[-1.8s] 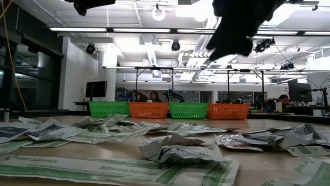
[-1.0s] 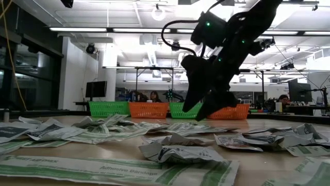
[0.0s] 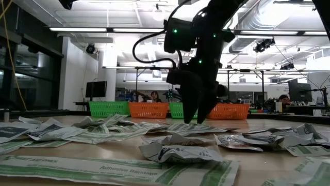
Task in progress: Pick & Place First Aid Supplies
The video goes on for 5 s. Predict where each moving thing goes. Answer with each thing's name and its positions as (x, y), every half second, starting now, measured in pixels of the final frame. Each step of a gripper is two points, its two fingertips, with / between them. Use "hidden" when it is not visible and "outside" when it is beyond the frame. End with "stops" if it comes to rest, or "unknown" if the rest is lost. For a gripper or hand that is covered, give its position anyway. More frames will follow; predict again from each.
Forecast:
small bandage packet: (186, 126) (186, 126) (186, 126) (184, 124) (185, 113) (190, 91) (198, 77) (210, 80) (222, 93) (228, 103) hidden
robot's left gripper: outside outside outside outside outside outside outside (110, 2)/outside (119, 17)/(121, 15) (111, 23)/(111, 21) (110, 22)/(110, 20)
robot's right gripper: (188, 124)/(200, 124) (195, 134)/(205, 131) (195, 135)/(202, 133) (196, 136)/(200, 135) (198, 135)/(198, 135) (196, 100)/(196, 100) (206, 79)/(206, 79) (217, 84)/(217, 84) (227, 96)/(227, 96) (232, 103)/(232, 103) (228, 104)/(235, 104)

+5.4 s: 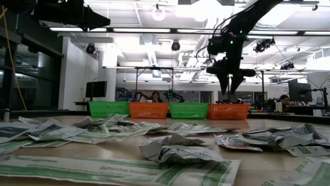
narrow green and white bandage: (196, 127) (196, 127) (196, 127) (196, 127) (196, 127) (196, 127) (196, 126) (197, 121) (202, 103) (207, 86) (213, 76)
robot's left gripper: (110, 23)/(110, 21) (109, 28)/(110, 24) (109, 27)/(110, 23) (100, 14)/(99, 9) (98, 5)/outside (99, 2)/outside (99, 5)/outside (99, 7)/(97, 1) stops
robot's right gripper: (224, 93)/(231, 94) (213, 65)/(216, 68) (207, 51)/(208, 55) (204, 54)/(204, 58) (203, 98)/(201, 99) (199, 123)/(198, 120) (207, 139)/(206, 136) (208, 139)/(208, 139) (211, 116)/(211, 116) (216, 85)/(216, 85) (214, 70)/(214, 70)

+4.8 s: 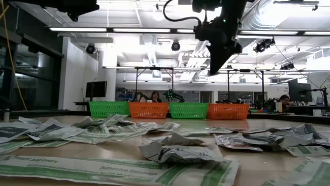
narrow green and white bandage: (209, 75) (218, 77) (224, 83) (225, 96) (225, 103) hidden hidden hidden hidden hidden hidden
robot's left gripper: (99, 8)/(97, 2) (100, 8)/(98, 3) (99, 16)/(100, 12) (106, 28)/(107, 26) (109, 27)/(110, 26) (109, 27)/(110, 26) (110, 26)/(111, 24) (111, 25)/(111, 23) (110, 27)/(110, 25) (109, 31)/(108, 27) (108, 33)/(107, 30)
robot's right gripper: (213, 74)/(213, 74) (220, 74)/(220, 74) (228, 77)/(228, 77) (230, 98)/(230, 98) (227, 103)/(227, 103) (223, 103)/(228, 102) (212, 88)/(217, 89) (201, 81)/(203, 84) (211, 78)/(208, 81) (241, 98)/(235, 101) (240, 115)/(233, 114)

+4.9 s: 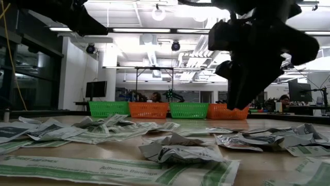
green and white bandage packet: (219, 130) (220, 129) (220, 129) (220, 129) (220, 128) (222, 122) (223, 108) (210, 86) (197, 81) (190, 95) (189, 103)
robot's left gripper: (108, 33)/(107, 30) (108, 33)/(107, 30) (108, 33)/(107, 30) (108, 33)/(107, 30) (108, 33)/(107, 30) (108, 33)/(107, 30) (108, 34)/(107, 31) (106, 37)/(107, 35) (110, 35)/(112, 34) stops
robot's right gripper: (238, 110)/(231, 110) (237, 117)/(231, 116) (240, 130)/(233, 127) (247, 148)/(241, 144) (245, 146)/(244, 146) (237, 131)/(237, 131) (236, 107)/(236, 107) (218, 85)/(218, 85) (202, 80)/(202, 80) (195, 99)/(195, 99) (194, 101)/(194, 101)

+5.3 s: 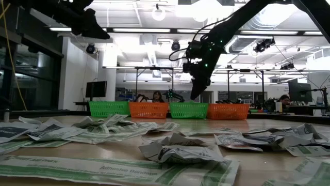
robot's left gripper: (107, 38)/(109, 37) (99, 49)/(100, 46) (81, 50)/(81, 46) (87, 53)/(86, 47) (57, 51)/(55, 41) outside outside outside outside outside outside
robot's right gripper: (192, 98)/(193, 99) (191, 78)/(193, 79) (192, 72)/(194, 73) stops

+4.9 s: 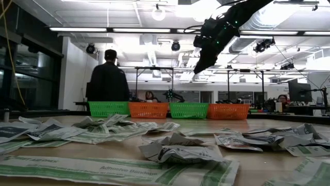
small white packet: hidden hidden hidden hidden (91, 51) (138, 30) (141, 28) (143, 26) (146, 24) stops
robot's left gripper: outside outside outside outside (94, 57)/(94, 57) (140, 36)/(140, 36) (147, 29)/(147, 29) stops
robot's right gripper: (194, 72)/(195, 73) (195, 72)/(196, 74) (195, 72)/(196, 74) (195, 72)/(195, 74) (187, 54)/(185, 59) (175, 35)/(171, 41) (159, 17)/(156, 23) (151, 12)/(149, 19) (144, 13)/(142, 20) (141, 13)/(141, 17) (141, 16)/(141, 16)

